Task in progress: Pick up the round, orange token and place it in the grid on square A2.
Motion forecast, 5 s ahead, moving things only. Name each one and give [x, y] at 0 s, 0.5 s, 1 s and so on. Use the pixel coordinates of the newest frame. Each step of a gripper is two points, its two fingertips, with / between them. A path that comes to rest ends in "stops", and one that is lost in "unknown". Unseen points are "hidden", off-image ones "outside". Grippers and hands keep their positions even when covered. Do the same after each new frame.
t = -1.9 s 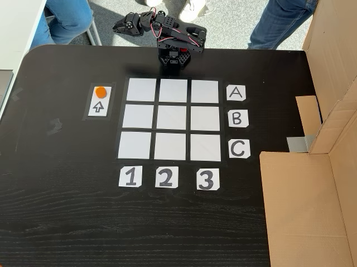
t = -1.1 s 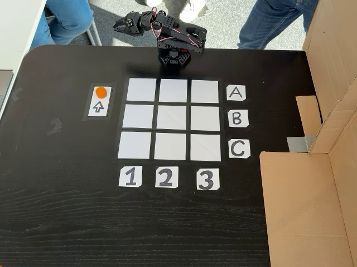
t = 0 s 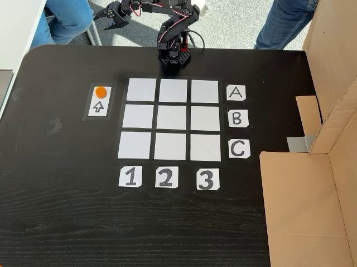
gripper: [103, 29]/[96, 22] [90, 23]/[76, 15] [88, 37]/[70, 32] [90, 53]/[72, 52] [86, 57]/[68, 56] [98, 72]/[81, 76] [106, 78]/[89, 84] [112, 84]/[96, 92] [108, 87]/[92, 95] [106, 88]/[89, 96] [108, 90]/[92, 99]

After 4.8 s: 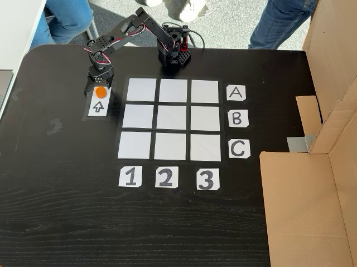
round orange token: [100, 92] [102, 91] [96, 82] [90, 67] [108, 62] [130, 67] [149, 72] [156, 76] [163, 81] [166, 83] [167, 83]
gripper: [107, 90]/[91, 98] [108, 91]/[103, 94] [101, 87]/[95, 90] [89, 67]/[83, 68] [108, 62]/[106, 65] [132, 67]/[134, 71] [149, 73]/[154, 76] [160, 77]/[166, 79] [163, 83]/[168, 85] [163, 85]/[170, 87] [163, 85]/[180, 92]

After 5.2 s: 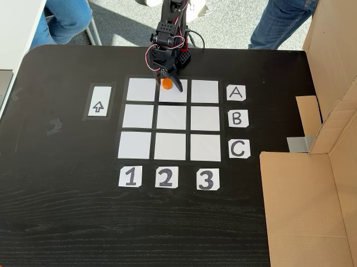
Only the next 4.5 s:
gripper: [161, 85]/[178, 94] [130, 81]/[137, 85] [86, 30]/[83, 23] outside [103, 16]/[103, 16] [108, 28]/[108, 27] [112, 34]/[111, 33] stops

